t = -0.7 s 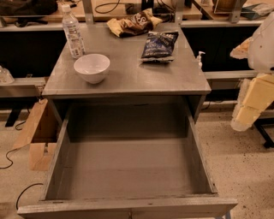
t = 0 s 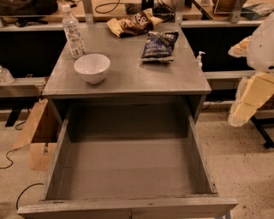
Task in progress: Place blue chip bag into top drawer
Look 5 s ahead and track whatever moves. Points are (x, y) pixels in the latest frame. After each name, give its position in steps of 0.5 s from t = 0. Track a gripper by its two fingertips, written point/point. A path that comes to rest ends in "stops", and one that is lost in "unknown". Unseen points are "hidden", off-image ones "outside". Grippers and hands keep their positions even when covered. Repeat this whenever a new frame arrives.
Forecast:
robot gripper with yellow fingers: (234, 124)/(229, 52) (217, 95)/(216, 35) (199, 72)/(208, 22) (188, 58)/(204, 15) (182, 56)/(199, 15) (162, 55)/(179, 18) (154, 56)/(171, 22) (151, 58)/(168, 28) (151, 58)/(162, 38) (151, 56)/(160, 39) (152, 54)/(161, 39)

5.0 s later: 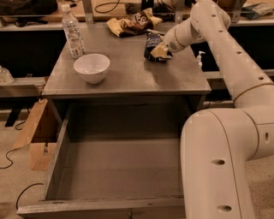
blue chip bag: (158, 46) (165, 39) (179, 30) (189, 39) (187, 59) (180, 86) (167, 118) (150, 151) (143, 163) (140, 167) (134, 176)
robot gripper with yellow fingers: (152, 54)/(161, 39) (160, 44)/(168, 29) (174, 34)/(183, 17) (187, 45)/(197, 25) (189, 68)/(197, 45) (185, 98)/(192, 74) (171, 130)/(177, 107) (154, 164)/(157, 142) (147, 176)/(149, 155) (146, 178)/(148, 156) (144, 184)/(146, 159)

